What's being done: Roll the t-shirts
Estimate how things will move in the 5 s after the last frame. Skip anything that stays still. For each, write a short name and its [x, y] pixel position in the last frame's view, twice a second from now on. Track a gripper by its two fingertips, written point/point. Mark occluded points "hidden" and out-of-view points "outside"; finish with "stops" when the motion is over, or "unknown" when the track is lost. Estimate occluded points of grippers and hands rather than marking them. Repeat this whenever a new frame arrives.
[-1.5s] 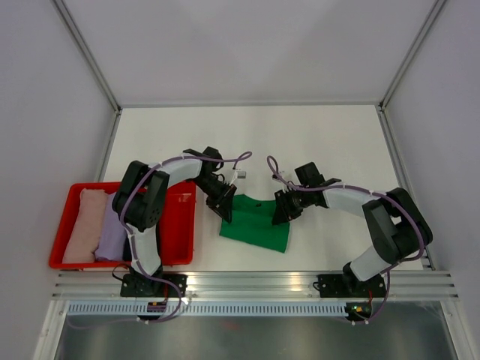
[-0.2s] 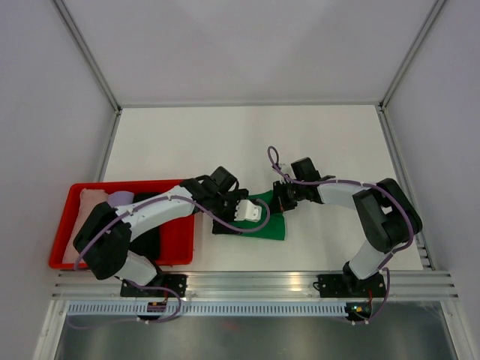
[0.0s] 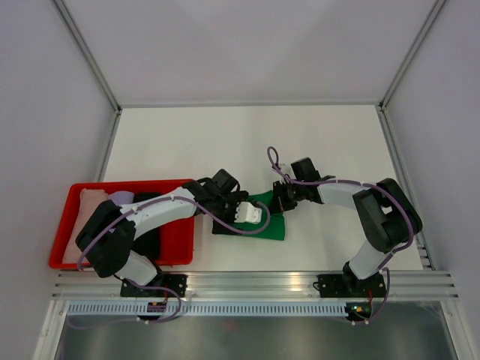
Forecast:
green t-shirt: [253, 217] [252, 216] [251, 215] [248, 214] [243, 215] [240, 216] [239, 215] [238, 218] [240, 225] [242, 229] [243, 228]
robot's left gripper: [235, 209]/[231, 232] [235, 216]/[230, 240] [232, 218]/[230, 237] [231, 223]/[230, 228] [227, 226]/[227, 230] [226, 226]/[225, 229] [224, 224]/[224, 228] [224, 224]/[223, 228] [221, 228]/[220, 232] [220, 224]/[219, 230] [223, 226]/[223, 226]
robot's right gripper: [268, 212]/[268, 212] [267, 212]/[267, 212] [265, 210]/[269, 209] [274, 197]/[279, 192] [268, 226]/[271, 210] [272, 223]/[274, 203] [271, 232]/[271, 212] [262, 227]/[262, 221] [260, 229]/[260, 228] [267, 233]/[267, 232] [270, 237]/[272, 235]

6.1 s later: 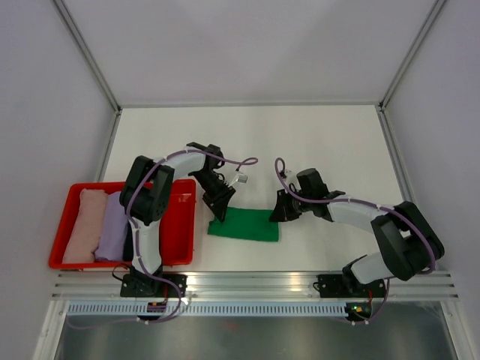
green t-shirt: [244, 224] [243, 221] [242, 220] [239, 221] [239, 221] [239, 218] [234, 205] [210, 186] [172, 178] [174, 199] [176, 218]
robot's left gripper: [221, 218]/[223, 221] [216, 191]/[220, 195] [238, 200]/[234, 223] [244, 210]/[239, 232] [245, 209]/[241, 231] [244, 210]/[243, 218] [237, 201]/[240, 208] [222, 176]/[228, 180] [160, 188]/[168, 189] [170, 211]/[178, 211] [174, 216]/[186, 214]
robot's right gripper: [270, 219]/[271, 219] [269, 218]/[270, 218] [267, 217]/[273, 216] [265, 215]/[272, 215] [268, 213]/[276, 213] [280, 203]/[288, 203] [284, 200]/[292, 201] [284, 196]/[292, 197] [282, 194]/[290, 195] [284, 194]/[292, 195] [286, 194]/[295, 196]

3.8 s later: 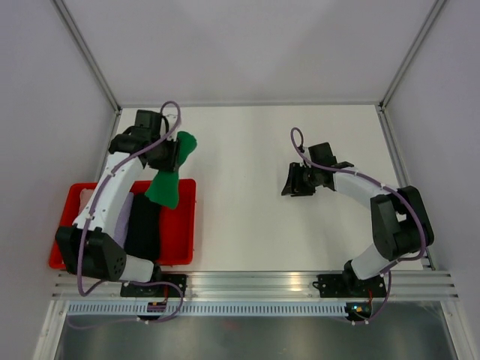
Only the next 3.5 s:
green t-shirt: [171, 171] [173, 192] [175, 213] [176, 219] stops
robot's left gripper: [171, 168]/[179, 169] [163, 201]/[171, 201] [175, 216]/[183, 215] [168, 214]/[190, 211] [162, 192]/[185, 190] [116, 139]/[144, 140] [78, 164]/[106, 160] [82, 173]/[110, 169]
robot's right gripper: [282, 193]/[291, 194] [282, 194]/[291, 195] [286, 196]/[295, 197] [285, 190]/[294, 191] [283, 179]/[292, 179] [303, 138]/[313, 140] [356, 125]/[367, 130] [357, 119]/[369, 124]

